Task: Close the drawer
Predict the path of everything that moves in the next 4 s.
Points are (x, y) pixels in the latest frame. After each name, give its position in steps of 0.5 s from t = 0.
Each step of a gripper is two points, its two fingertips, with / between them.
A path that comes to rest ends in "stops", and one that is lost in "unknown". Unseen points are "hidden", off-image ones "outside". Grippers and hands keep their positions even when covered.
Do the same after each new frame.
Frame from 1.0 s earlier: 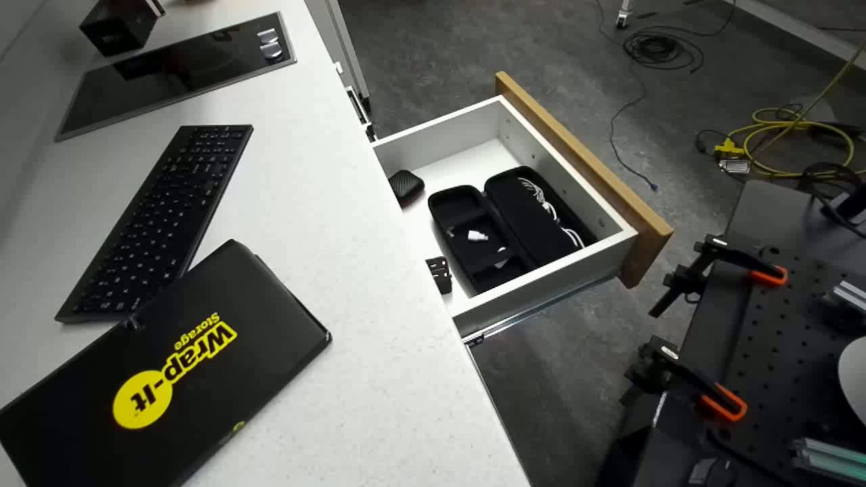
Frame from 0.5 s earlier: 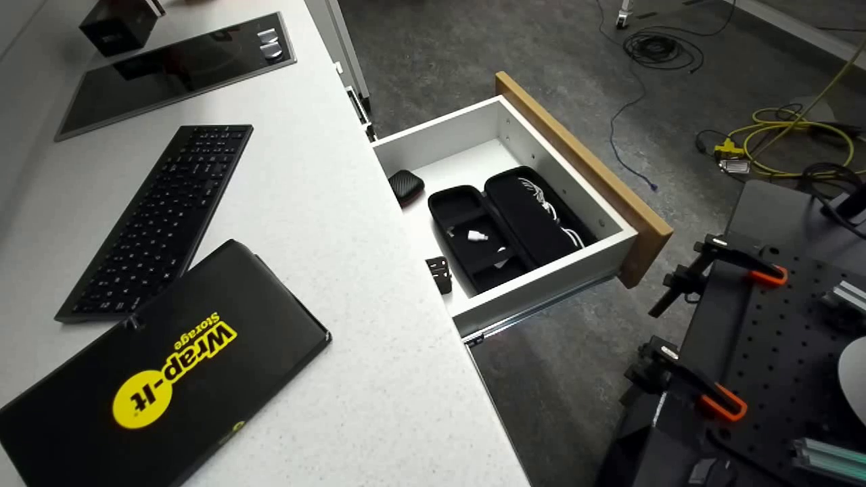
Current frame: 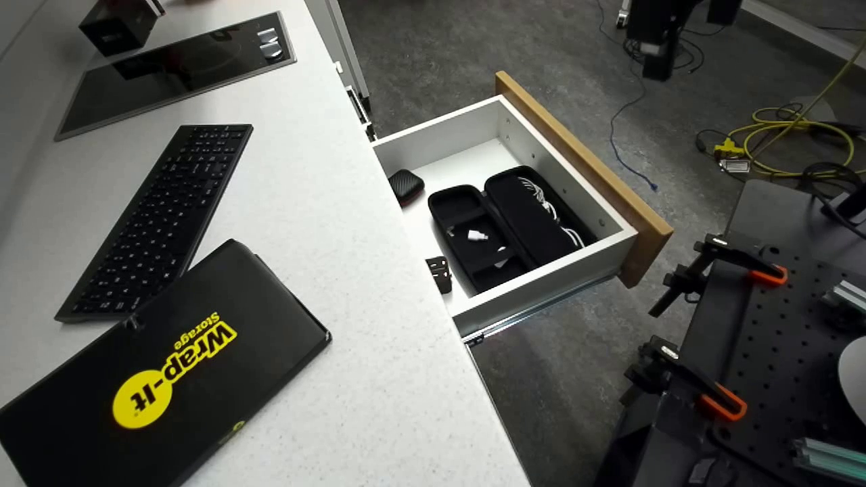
white drawer with wooden front: (511, 211) (511, 211) (511, 211) (511, 211) (511, 211) (508, 213) (480, 223) (441, 238) (403, 252)
robot gripper: (656, 78)/(720, 24) (642, 103)/(706, 62) (631, 111)/(696, 76) (610, 108)/(673, 83) (585, 118)/(642, 103) (561, 136)/(617, 126) (533, 153)/(587, 144) (501, 170)/(554, 160) (470, 186)/(522, 176)

